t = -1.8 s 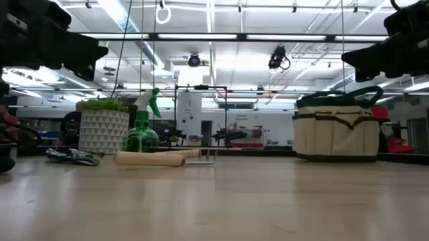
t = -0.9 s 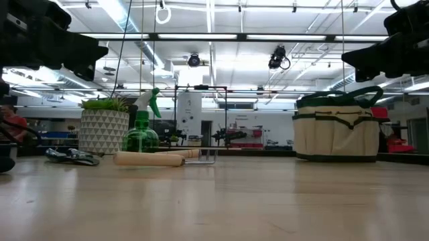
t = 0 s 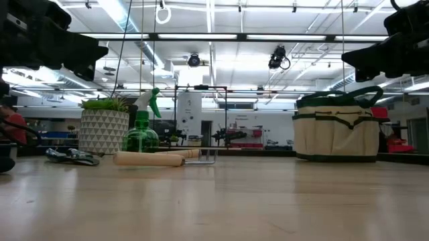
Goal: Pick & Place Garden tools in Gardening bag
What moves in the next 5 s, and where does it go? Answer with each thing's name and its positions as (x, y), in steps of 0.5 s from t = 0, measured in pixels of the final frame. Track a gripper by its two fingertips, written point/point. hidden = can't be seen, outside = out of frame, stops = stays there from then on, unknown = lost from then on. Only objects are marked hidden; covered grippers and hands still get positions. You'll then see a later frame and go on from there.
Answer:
robot's left gripper: (108, 52)/(99, 44) (108, 52)/(99, 44) (108, 52)/(99, 44) (108, 52)/(99, 44) (108, 52)/(99, 44) (108, 52)/(99, 44) (109, 44)/(100, 36) (111, 37)/(103, 29) (109, 21)/(101, 12) (109, 11)/(102, 0) (107, 6)/(104, 2)

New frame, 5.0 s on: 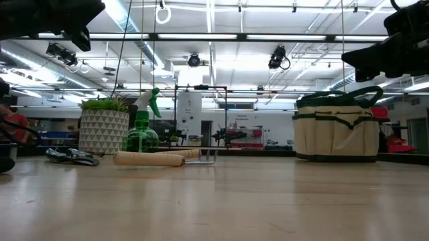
robot's left gripper: (107, 6)/(104, 2) (106, 3)/(105, 2) (105, 3)/(105, 3) (106, 3)/(106, 3) outside outside outside outside outside outside outside

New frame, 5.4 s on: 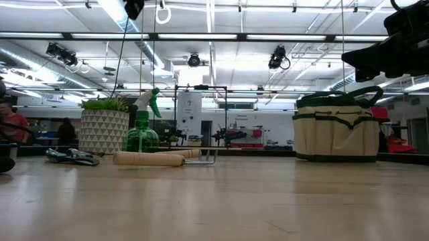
robot's left gripper: (161, 1)/(161, 1) (163, 34)/(163, 34) (158, 60)/(158, 60) (153, 67)/(153, 67) (151, 72)/(151, 70) (149, 76)/(148, 73) (147, 78)/(147, 75) (140, 82)/(139, 79) (144, 87)/(138, 84) (149, 94)/(139, 92) (148, 106)/(136, 103)

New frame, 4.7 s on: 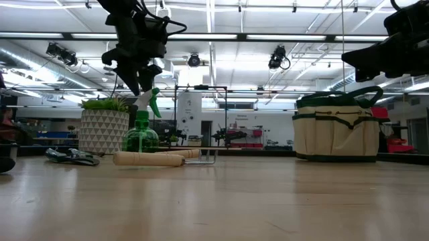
green spray bottle: (141, 127) (141, 127) (141, 127) (143, 127) (145, 127) (146, 126) (149, 122) (164, 105) (179, 88) (198, 70) (224, 58)
robot's left gripper: (149, 98)/(137, 96) (148, 108)/(136, 105) (146, 109)/(135, 106) (144, 108)/(137, 106) (143, 108)/(139, 107) (142, 107)/(139, 106) (142, 107)/(139, 106) (145, 92)/(143, 90) (160, 67)/(158, 65) (188, 50)/(186, 48) (210, 38)/(209, 36)

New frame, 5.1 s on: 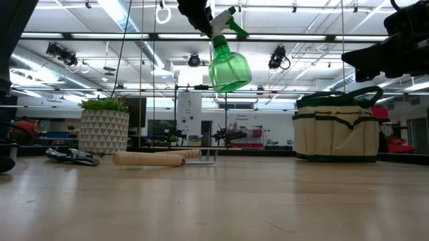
green spray bottle: (229, 56) (242, 46) (249, 37) stops
robot's left gripper: (212, 36)/(211, 34) (221, 24)/(220, 22) (226, 13)/(224, 10) stops
robot's right gripper: (343, 58)/(342, 59) (343, 58)/(342, 59) (342, 58)/(340, 59) (338, 59)/(337, 60) (339, 59)/(338, 60) (339, 48)/(338, 50) (336, 14)/(335, 15) outside outside outside outside

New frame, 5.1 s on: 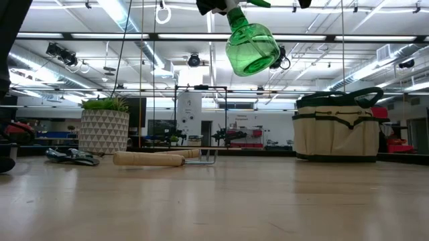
green spray bottle: (250, 35) (250, 35) (249, 36) (249, 36) (249, 36) (249, 36) (249, 36) (249, 31) (264, 20) (286, 23) (304, 32)
robot's left gripper: (225, 13)/(224, 10) (225, 13)/(224, 10) (224, 14)/(223, 10) (224, 14)/(223, 10) (224, 14)/(223, 10) (224, 13)/(224, 10) (224, 13)/(223, 10) (224, 14)/(223, 9) (225, 1)/outside outside outside
robot's right gripper: outside outside outside/(241, 5) outside/(238, 5) outside outside outside outside outside outside (297, 1)/(298, 2)

